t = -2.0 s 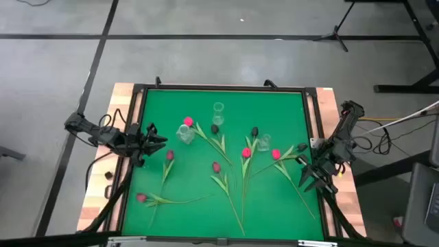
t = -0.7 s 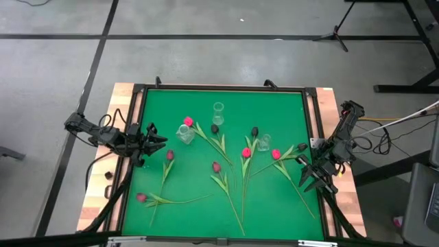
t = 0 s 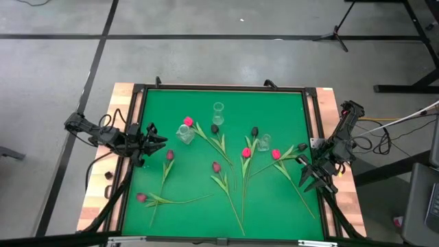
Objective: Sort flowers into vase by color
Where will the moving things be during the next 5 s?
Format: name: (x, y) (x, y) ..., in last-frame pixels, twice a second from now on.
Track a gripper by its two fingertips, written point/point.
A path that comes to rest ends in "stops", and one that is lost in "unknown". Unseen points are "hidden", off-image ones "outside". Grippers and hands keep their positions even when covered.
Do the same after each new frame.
robot's left gripper: (167, 141)/(166, 145) (167, 141)/(166, 145) (167, 141)/(166, 145) (166, 139)/(164, 144) (161, 134)/(159, 139) (154, 128)/(152, 132) (157, 116)/(156, 121) (174, 118)/(176, 124) (183, 114)/(186, 120) (185, 118)/(186, 124) (183, 119)/(185, 125)
robot's right gripper: (304, 192)/(299, 187) (307, 193)/(302, 189) (310, 190)/(305, 186) (303, 165)/(299, 159) (295, 149)/(295, 143) (291, 137)/(293, 131) (299, 132)/(300, 125) (301, 129)/(304, 117) (294, 129)/(300, 119) (292, 167)/(288, 151) (271, 150)/(271, 138)

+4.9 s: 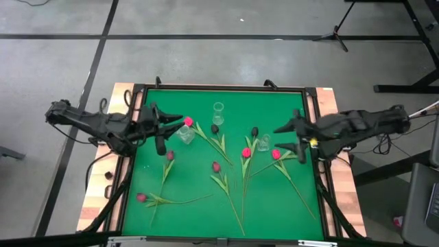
black tulip: (284, 157) (284, 157) (284, 157) (284, 157) (284, 157) (285, 158) (286, 157) (289, 150) (285, 133) (281, 114) (278, 87)
pink tulip: (245, 172) (245, 172) (245, 172) (245, 172) (245, 172) (239, 161) (239, 160) (239, 154) (230, 159) (222, 164) (222, 164)
black tulip: (251, 150) (251, 150) (251, 150) (251, 150) (251, 150) (250, 148) (249, 148) (246, 149) (237, 146) (230, 144) (229, 144)
robot's left gripper: (183, 117)/(185, 123) (190, 130)/(192, 135) (193, 134)/(194, 139) (192, 134)/(194, 139) (192, 134)/(194, 139) (192, 134)/(194, 139) (192, 134)/(194, 139) (192, 134)/(194, 139) (192, 134)/(194, 139) (192, 131)/(194, 136) (190, 118)/(193, 123)
robot's right gripper: (274, 147)/(273, 135) (268, 160)/(267, 150) (284, 159)/(283, 149) (283, 159)/(284, 150) (283, 160)/(284, 151) (283, 156)/(283, 156) (284, 155)/(284, 154) (287, 148)/(287, 147) (280, 130)/(280, 129) (278, 111)/(278, 110) (271, 86)/(271, 85)

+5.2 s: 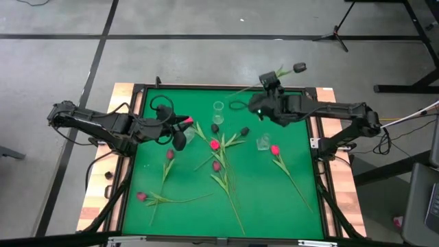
black tulip: (277, 77) (265, 72) (261, 69) (258, 68) (254, 71) (249, 72) (245, 68) (247, 63) (239, 72) (231, 80) (224, 88)
robot's left gripper: (189, 118)/(193, 122) (193, 122)/(195, 127) (175, 108)/(176, 113) (173, 109)/(174, 114) (172, 108)/(174, 112) (172, 108)/(173, 113) (172, 108)/(173, 112) (171, 107)/(173, 111) (181, 108)/(183, 113) (200, 110)/(199, 114) (207, 121)/(206, 124)
robot's right gripper: (271, 76)/(271, 75) (261, 72)/(261, 71) (257, 68)/(257, 68) (256, 68)/(255, 67) (253, 72)/(252, 71) (247, 74)/(246, 74) (243, 70)/(243, 69) (245, 65)/(244, 64) (241, 64)/(240, 64) (227, 83)/(226, 82) (221, 91)/(220, 91)

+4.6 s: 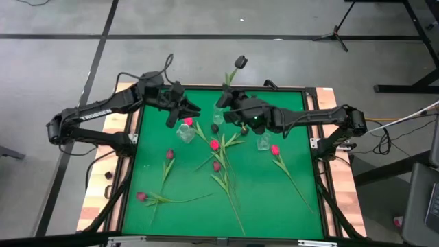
black tulip: (230, 82) (223, 89) (217, 95) (215, 97) (214, 97) (213, 98) (211, 99) (210, 100) (210, 99) (209, 98) (208, 93)
robot's left gripper: (201, 111)/(200, 116) (208, 120)/(207, 124) (209, 124)/(207, 127) (209, 126)/(207, 130) (208, 128)/(207, 131) (207, 130)/(205, 133) (206, 131)/(206, 132) (207, 135)/(206, 136) (208, 133)/(208, 134) (209, 130)/(209, 130) (210, 122)/(210, 122)
robot's right gripper: (225, 85)/(224, 85) (218, 94)/(218, 94) (214, 101)/(213, 101) (211, 101)/(211, 101) (210, 102)/(210, 103) (210, 103)/(209, 103) (207, 106)/(207, 106) (206, 108)/(206, 108) (207, 108)/(206, 108) (208, 107)/(207, 107) (211, 107)/(207, 103)

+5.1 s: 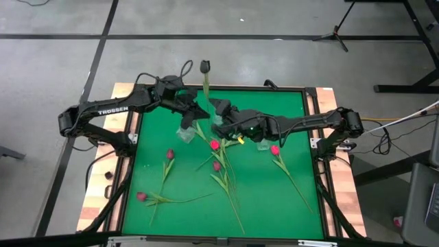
black tulip: (206, 88) (200, 73) (188, 68) (161, 71) (152, 77) stops
robot's left gripper: (210, 116)/(210, 116) (210, 96)/(210, 96) (212, 98)/(212, 98) (185, 92)/(185, 92) (184, 98)/(184, 98) (184, 99)/(184, 99) (184, 99)/(184, 99) (185, 100)/(185, 100) (185, 100)/(185, 100) (185, 100)/(185, 100) (184, 96)/(184, 96)
robot's right gripper: (214, 104)/(210, 99) (228, 102)/(229, 91) (258, 125)/(254, 114) (276, 130)/(271, 119) (276, 130)/(273, 118) (274, 129)/(272, 117) stops

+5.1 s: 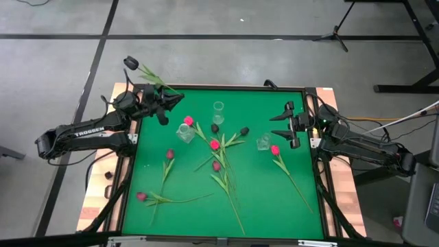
black tulip: (152, 78) (152, 76) (167, 79) (182, 80) (184, 82) (181, 88) (180, 91) (183, 91) (189, 84) (190, 82) (191, 79)
robot's left gripper: (184, 95)/(184, 95) (184, 95)/(184, 95) (197, 94)/(197, 95) (207, 94)/(207, 95) (207, 95)/(208, 96) (207, 96)/(208, 98) (207, 96)/(208, 98) (208, 97)/(208, 98) (213, 96)/(213, 96) stops

